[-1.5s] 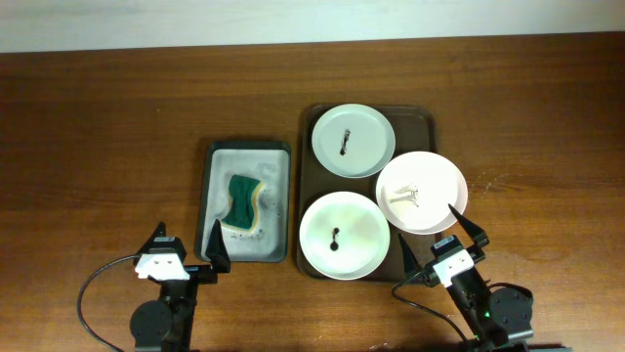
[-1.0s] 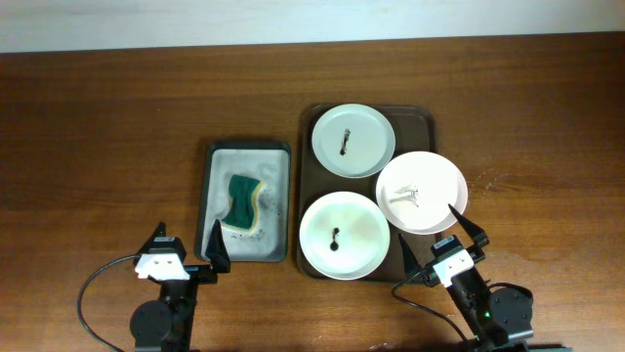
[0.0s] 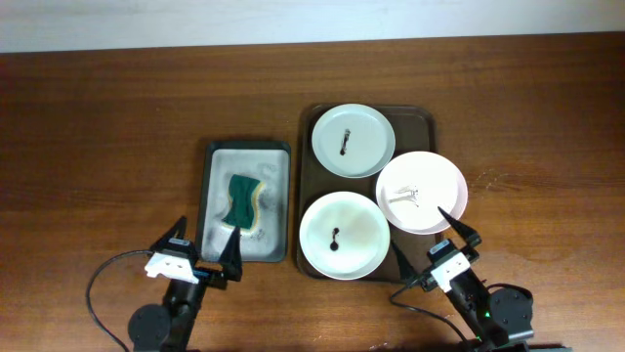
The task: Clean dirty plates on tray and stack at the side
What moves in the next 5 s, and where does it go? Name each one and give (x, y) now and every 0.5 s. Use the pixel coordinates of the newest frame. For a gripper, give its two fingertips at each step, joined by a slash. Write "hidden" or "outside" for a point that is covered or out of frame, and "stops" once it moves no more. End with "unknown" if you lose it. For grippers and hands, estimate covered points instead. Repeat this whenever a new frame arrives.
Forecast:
green and yellow sponge: (243, 203) (243, 207) (242, 211) (243, 214) (245, 211) (244, 206) (309, 209) (346, 229) (303, 216) (238, 188) (232, 205)
cream white plate: (344, 235) (344, 235) (344, 235) (344, 235) (344, 235) (344, 235) (346, 231) (345, 225) (350, 223) (373, 210) (371, 188)
pale pink plate: (421, 193) (421, 193) (421, 193) (421, 193) (421, 193) (421, 193) (424, 188) (426, 186) (426, 185) stops
robot's left gripper: (185, 219)/(235, 229) (200, 184)/(248, 184) (232, 210)/(252, 209) (226, 191)/(256, 189) (225, 188)/(255, 187) (247, 198)/(247, 198) (307, 187)/(307, 187) (357, 224)/(357, 224) (304, 216)/(304, 216) (237, 183)/(237, 183) (232, 192)/(232, 192)
robot's right gripper: (394, 239)/(438, 209) (398, 228)/(440, 198) (393, 219)/(427, 212) (398, 219)/(423, 214) (390, 221)/(431, 213) (391, 229)/(410, 231) (386, 232)/(386, 232) (387, 233)/(387, 233) (385, 236)/(385, 236) (427, 217)/(427, 217) (417, 190)/(417, 190)

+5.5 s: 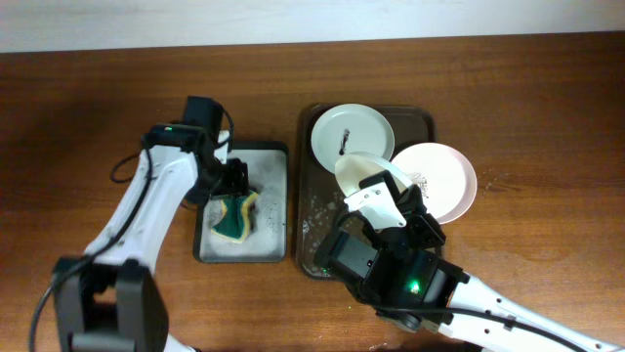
green and yellow sponge: (234, 216) (234, 216) (234, 216) (234, 216) (234, 216) (234, 216) (236, 219) (241, 226) (249, 227) (255, 226) (280, 216)
cream white plate: (373, 186) (363, 191) (525, 167) (537, 206) stops
pale pink plate: (431, 184) (431, 184) (431, 184) (431, 184) (422, 189) (380, 217) (372, 223) stops
robot's left gripper: (212, 194)/(245, 190) (206, 187)/(253, 180) (206, 187)/(253, 180) (206, 187)/(253, 180) (206, 187)/(253, 180) (206, 187)/(253, 180) (223, 199)/(248, 195) (228, 211)/(257, 209) (228, 210)/(255, 206) (239, 209)/(257, 209) (254, 231)/(254, 231)
robot's right gripper: (416, 189)/(416, 188) (411, 192)/(411, 192) (556, 198)/(556, 198) (539, 196)/(553, 214) (467, 182)/(473, 183) (440, 220)/(440, 220) (435, 197)/(459, 199) (433, 207)/(458, 210) stops

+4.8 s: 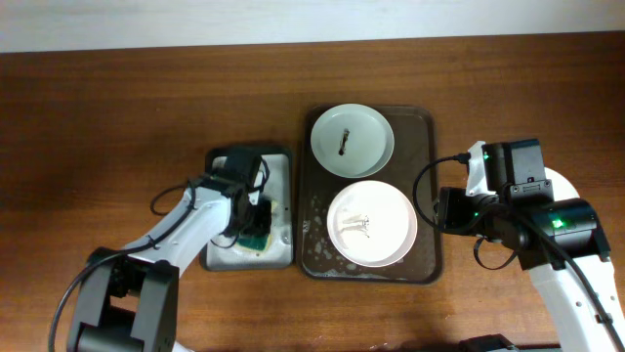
green and yellow sponge: (255, 229) (318, 197) (382, 226) (335, 213) (258, 212) stops
pale pink plate: (372, 223) (372, 223) (369, 217) (357, 214) (387, 209) (386, 192) (398, 198) (461, 203) (539, 204) stops
pale blue-grey plate: (353, 140) (353, 140) (346, 136) (342, 132) (342, 132) (342, 132) (342, 132) (342, 132) (342, 132) (362, 176) (375, 213)
robot's left gripper: (244, 223)/(264, 223) (301, 180)/(301, 180) (381, 220)/(381, 220) (319, 202)/(319, 202) (256, 189)/(256, 189) (236, 199)/(257, 199) (217, 188)/(265, 190) stops
robot's right gripper: (433, 207)/(458, 210) (409, 208)/(427, 210) (407, 218)/(407, 218) (399, 223)/(399, 223) (430, 204)/(430, 204) (417, 189)/(417, 189) (429, 183)/(429, 183) (591, 214)/(591, 214) (408, 136)/(429, 134) (405, 161)/(405, 162) (417, 184)/(437, 184)

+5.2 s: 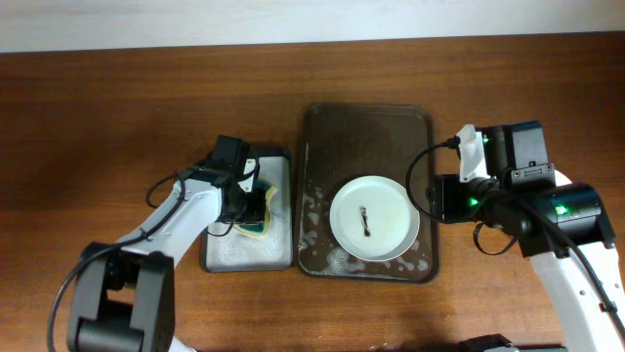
green and yellow sponge: (254, 212) (255, 217) (279, 211) (331, 202) (353, 200) (356, 201) (302, 218) (247, 234) stops
pale blue-grey plate: (374, 218) (374, 218) (374, 217) (374, 214) (377, 211) (381, 208) (388, 208) (395, 207) (396, 188) (396, 187) (459, 194)
robot's left gripper: (242, 210)/(259, 210) (241, 199)/(263, 199) (262, 220)/(263, 220) (326, 184)/(326, 184) (385, 215)/(385, 215) (355, 199)/(355, 199) (333, 195)/(333, 195) (236, 213)/(248, 212) (218, 195)/(267, 193) stops
robot's right gripper: (428, 193)/(451, 191) (428, 195)/(450, 193) (428, 197)/(451, 195) (415, 214)/(427, 216) (415, 219)/(416, 219) (419, 222)/(419, 222) (414, 221)/(415, 221) (438, 202)/(438, 202) (433, 191)/(433, 191) (429, 188)/(429, 188) (533, 189)/(533, 190)

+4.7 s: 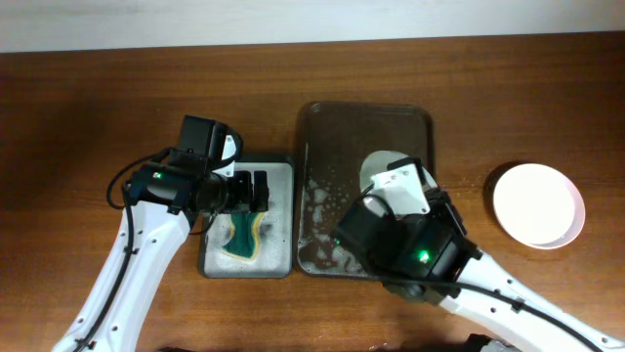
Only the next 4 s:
pale blue-grey plate: (399, 186) (499, 199) (539, 204) stops
robot's left gripper: (218, 195)/(267, 193) (219, 195)/(267, 193) (219, 195)/(268, 193) (219, 195)/(268, 193) (219, 195)/(268, 193) (166, 207)/(226, 217) (177, 221)/(229, 227) stops
robot's right gripper: (438, 192)/(438, 192) (581, 226)/(582, 226) (427, 214)/(473, 189) (422, 229)/(473, 211) (414, 223)/(462, 208) stops

